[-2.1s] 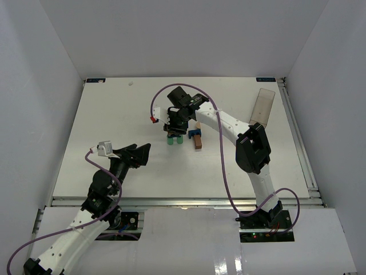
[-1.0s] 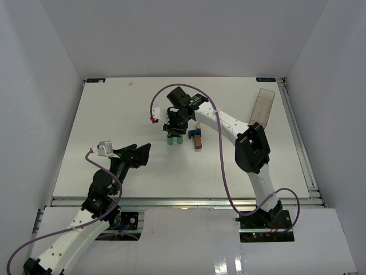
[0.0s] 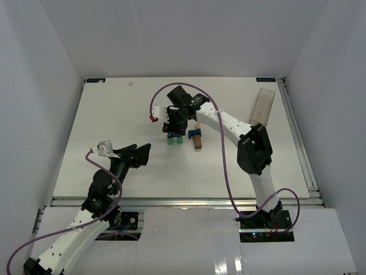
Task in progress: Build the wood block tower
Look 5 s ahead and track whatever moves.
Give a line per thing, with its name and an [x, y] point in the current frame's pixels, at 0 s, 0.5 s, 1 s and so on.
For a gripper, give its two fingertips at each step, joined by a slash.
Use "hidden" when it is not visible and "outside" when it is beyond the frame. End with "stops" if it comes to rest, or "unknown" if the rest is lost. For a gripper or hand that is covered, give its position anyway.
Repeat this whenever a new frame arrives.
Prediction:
robot's left gripper: [136, 144]/[149, 143] [137, 144]/[150, 144] [137, 144]/[151, 144] [137, 144]/[151, 144] [137, 144]/[151, 144] [137, 144]/[151, 144] [137, 144]/[151, 144] [137, 144]/[151, 144] [150, 146]/[150, 146] [163, 147]/[163, 147] [168, 141]/[168, 141]
robot's right gripper: [175, 135]/[174, 124] [181, 130]/[186, 119] [186, 128]/[194, 120] [183, 126]/[191, 119] [181, 125]/[189, 118] [183, 127]/[191, 121] [182, 128]/[190, 123] [183, 128]/[191, 122] [192, 134]/[200, 129] [183, 138]/[190, 133] [180, 136]/[187, 131]

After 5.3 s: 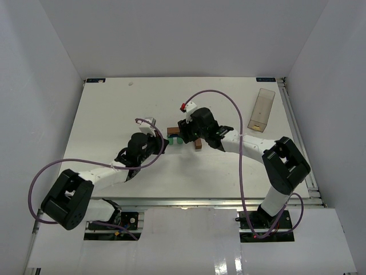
brown rectangular block: [198, 142] [198, 142] [198, 142] [198, 142] [198, 142] [198, 142] hidden hidden hidden [189, 109] [181, 108]
robot's left gripper: [168, 141]/[168, 141] [169, 139]/[169, 139] [169, 138]/[169, 138] [169, 138]/[169, 138] [169, 138]/[169, 138] [169, 138]/[169, 138] [168, 138]/[168, 138] [168, 138]/[168, 138] [159, 138]/[165, 138] [147, 135]/[156, 134] [147, 136]/[155, 135]
robot's right gripper: [180, 135]/[187, 130] [180, 136]/[188, 131] [181, 136]/[188, 131] [180, 136]/[188, 131] [180, 135]/[188, 130] [181, 137]/[189, 132] [190, 140]/[198, 135] [193, 144]/[201, 140] [196, 144]/[201, 142] [201, 129]/[206, 125] [183, 116]/[184, 109]

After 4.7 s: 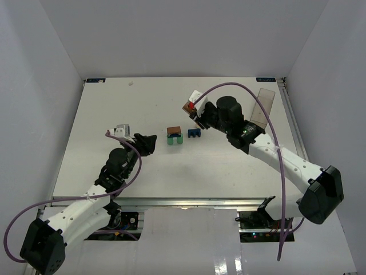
brown rectangular block: [189, 109] [177, 109] [177, 122] [174, 123] [173, 125] stops
robot's right gripper: [191, 116]/[195, 109] [180, 113]/[180, 106] [182, 126]/[181, 120] [178, 127]/[177, 121] stops

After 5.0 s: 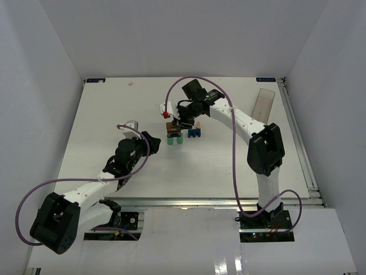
robot's right gripper: [177, 129]/[176, 123] [177, 129]/[176, 123] [177, 130]/[176, 123] [177, 130]/[176, 124] [177, 131]/[176, 125] [177, 132]/[176, 124] [178, 132]/[176, 123] [178, 132]/[177, 123] [179, 131]/[177, 122] [178, 132]/[177, 122] [182, 128]/[180, 117]

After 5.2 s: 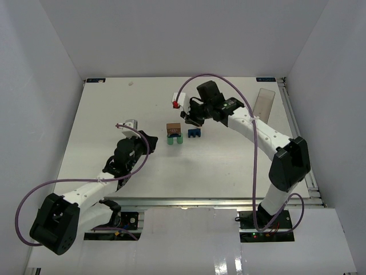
blue notched block: [194, 133] [194, 133] [194, 133] [194, 133] [194, 133] [193, 133] [195, 134] [203, 138] [201, 149] [199, 160] [195, 164]
robot's left gripper: [154, 137]/[156, 137] [156, 138]/[156, 138] [150, 138]/[161, 137] [148, 136]/[160, 135] [148, 136]/[160, 135] [148, 136]/[160, 135] [150, 137]/[161, 136] [168, 126]/[174, 133] [170, 126]/[171, 143] [181, 146]/[178, 156] [189, 155]/[185, 166]
robot's right gripper: [186, 122]/[186, 119] [195, 127]/[196, 126] [197, 130]/[201, 129] [197, 131]/[200, 129] [196, 131]/[200, 129] [197, 134]/[202, 132] [199, 133]/[200, 133] [207, 134]/[208, 134] [199, 153]/[198, 153] [196, 166]/[196, 166] [193, 167]/[192, 167]

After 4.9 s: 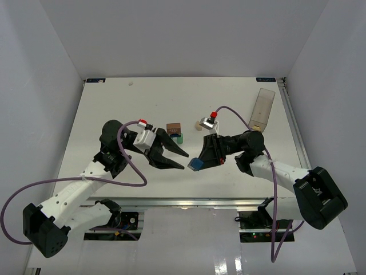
blue notched block: [196, 164] [195, 165] [194, 165] [195, 165] [195, 165] [197, 164] [198, 156] [198, 127] [191, 113] [178, 107] [178, 115]
robot's left gripper: [188, 156]/[184, 167] [192, 158]/[188, 168] [193, 158]/[189, 169] [194, 157]/[189, 170] [195, 156]/[191, 169] [194, 159]/[190, 169] [196, 153]/[193, 162] [195, 133]/[195, 141] [182, 114]/[185, 121] [171, 102]/[173, 109] [173, 111]/[174, 118]
robot's right gripper: [193, 168]/[193, 168] [192, 167]/[191, 167] [191, 168]/[191, 168] [192, 168]/[191, 167] [192, 167]/[191, 167] [192, 168]/[191, 168] [196, 168]/[189, 165] [203, 166]/[199, 164] [208, 145]/[217, 139] [214, 154]/[223, 147] [212, 159]/[221, 151]

